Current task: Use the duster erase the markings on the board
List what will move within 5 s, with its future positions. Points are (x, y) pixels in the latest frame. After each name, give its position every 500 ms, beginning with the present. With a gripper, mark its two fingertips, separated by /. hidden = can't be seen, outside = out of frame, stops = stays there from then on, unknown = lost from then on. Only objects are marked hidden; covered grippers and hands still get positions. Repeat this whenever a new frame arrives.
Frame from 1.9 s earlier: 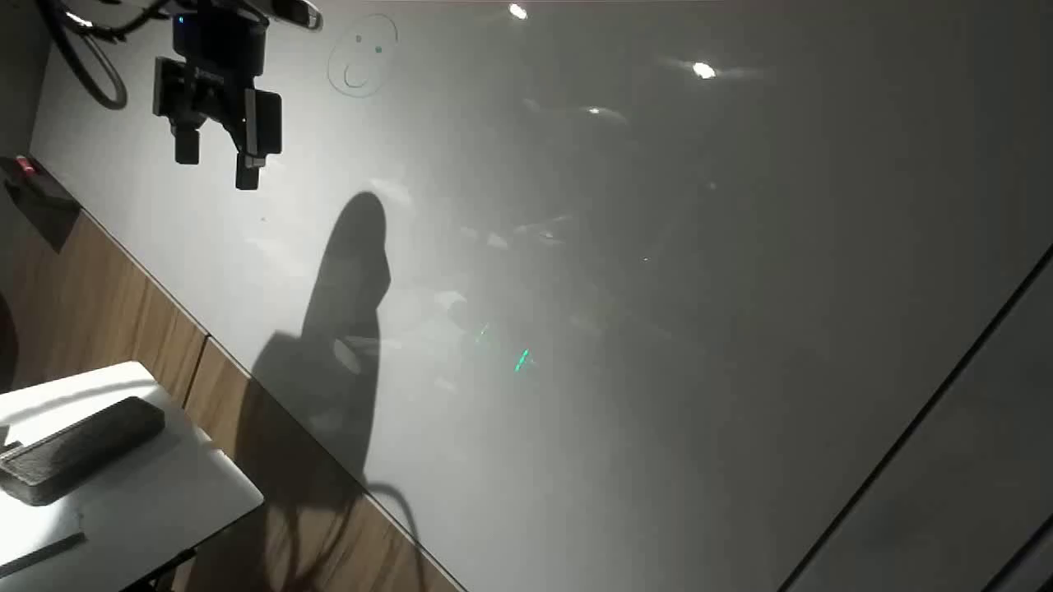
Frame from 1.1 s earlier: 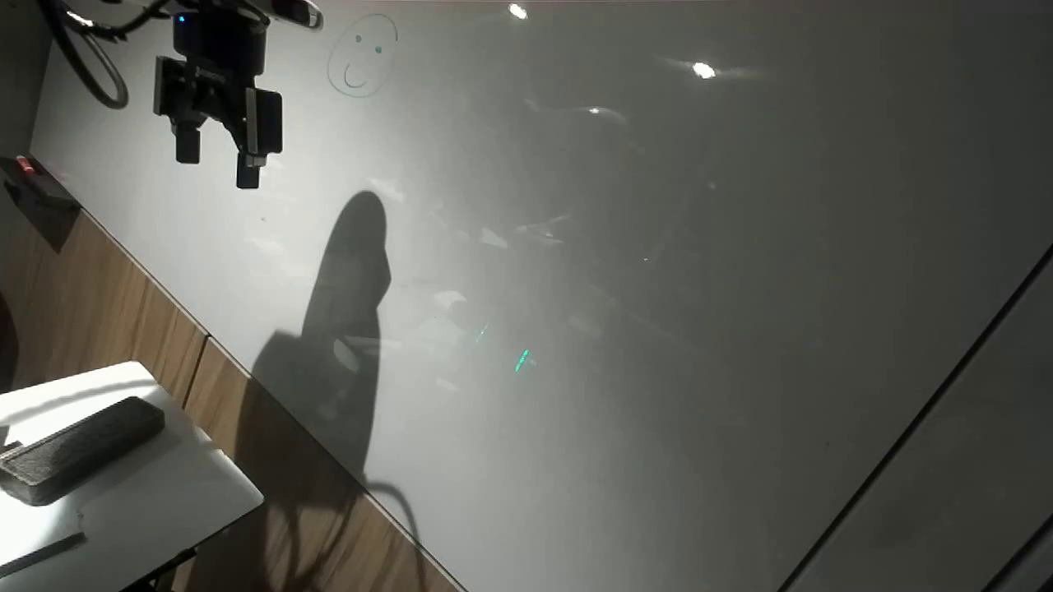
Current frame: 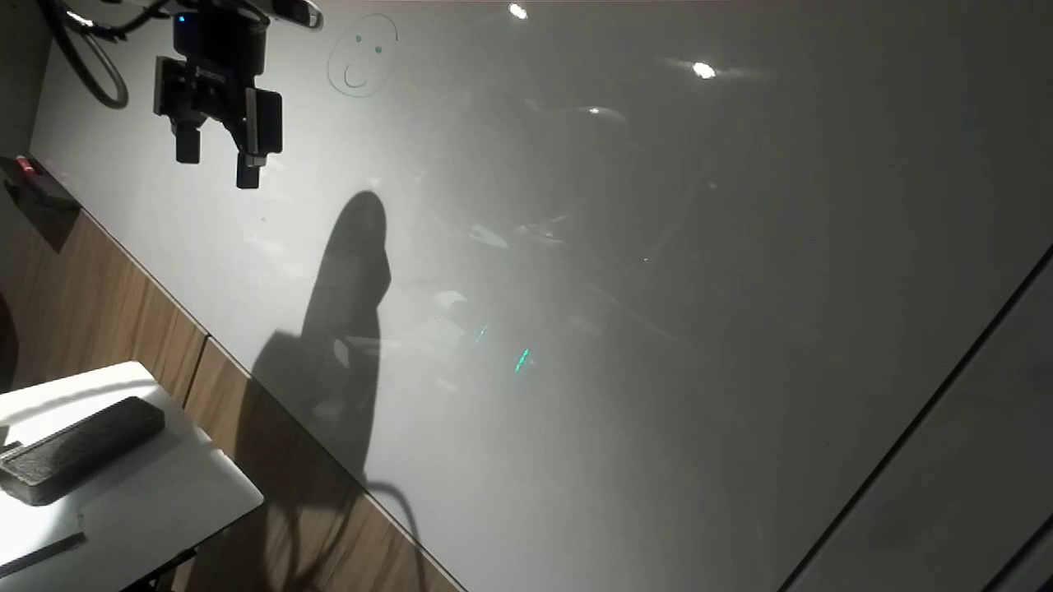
black duster: (79, 451) (79, 451) (79, 451) (79, 451) (79, 451) (79, 451) (80, 451) (82, 451) (84, 452) (149, 372) (224, 280)
gripper: (246, 188)/(191, 165) (247, 190)/(192, 167) (244, 240)/(187, 215) (226, 302)/(167, 272) (176, 356)/(114, 324) (136, 421)/(71, 387) (133, 432)/(67, 399) (137, 441)/(70, 410) (121, 442)/(84, 425) (138, 430)/(102, 413) (240, 286)/(209, 273)

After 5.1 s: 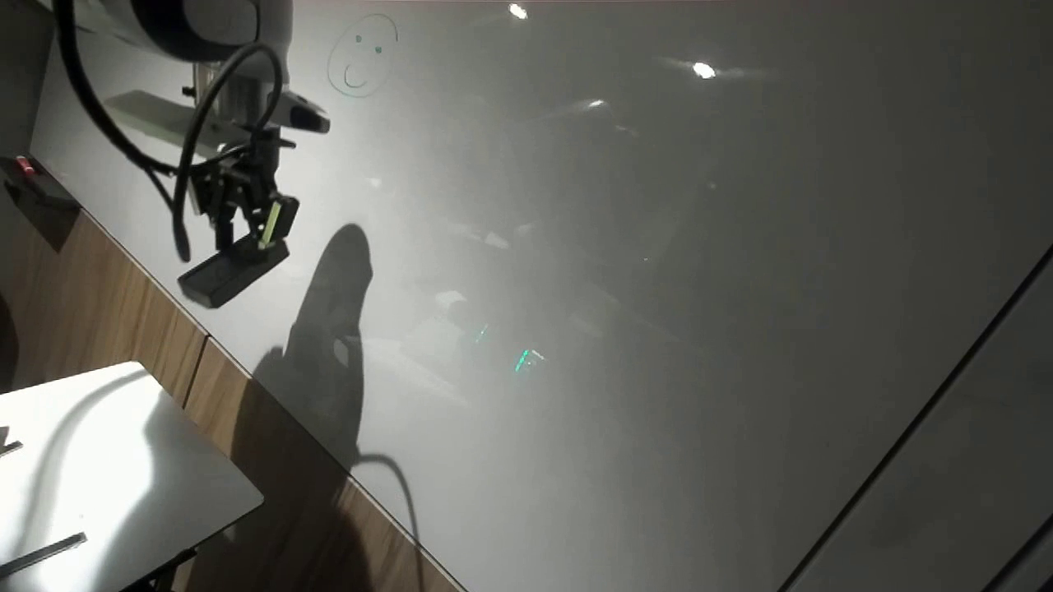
black duster: (234, 268) (332, 151) (356, 91) (368, 32) (383, 23) (379, 117) (373, 148) (338, 100) (300, 41) (313, 42) (323, 61)
gripper: (257, 264)/(226, 252) (354, 142)/(327, 132) (356, 97)/(330, 88) (378, 22)/(352, 14) (395, 12)/(369, 6) (387, 108)/(362, 103) (382, 144)/(358, 139) (353, 93)/(329, 88) (304, 30)/(279, 23) (322, 35)/(297, 30) (332, 51)/(306, 48)

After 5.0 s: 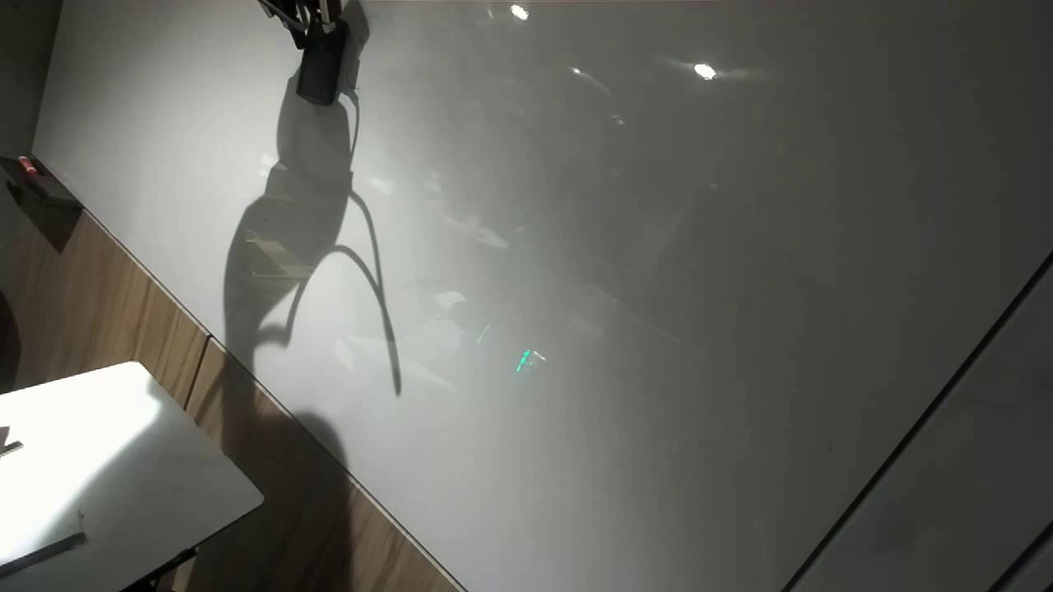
black duster: (323, 61) (353, 90) (366, 96) (380, 65) (376, 37) (338, 28) (317, 103) (266, 243) (195, 383) (139, 420) (158, 416)
gripper: (332, 51)/(306, 48) (363, 80)/(338, 79) (372, 88)/(347, 88) (389, 50)/(364, 52) (386, 22)/(362, 26) (344, 11)/(321, 13) (328, 62)/(304, 63) (284, 230)/(259, 227) (216, 375)/(188, 367) (154, 415)/(127, 401) (183, 400)/(158, 386)

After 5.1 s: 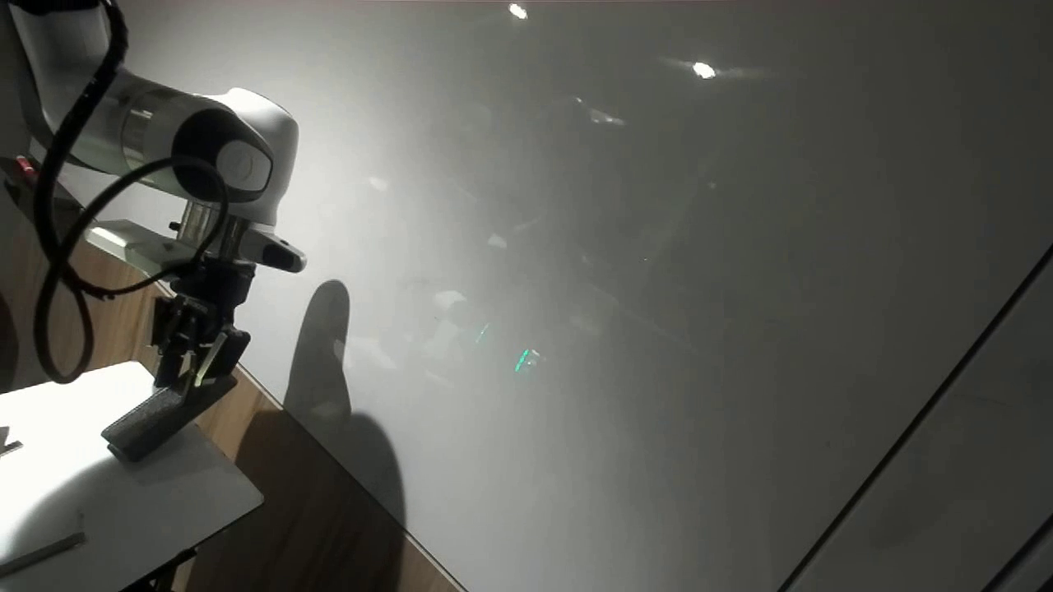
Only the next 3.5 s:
black duster: (168, 414) (150, 428) (156, 430) (163, 444) stops
gripper: (190, 404)/(165, 388) (175, 419)/(151, 402) (182, 418)/(156, 400) (208, 424)/(161, 393) (223, 424)/(165, 389) (330, 316)/(261, 288) (292, 262)/(203, 222) (288, 266)/(200, 226)

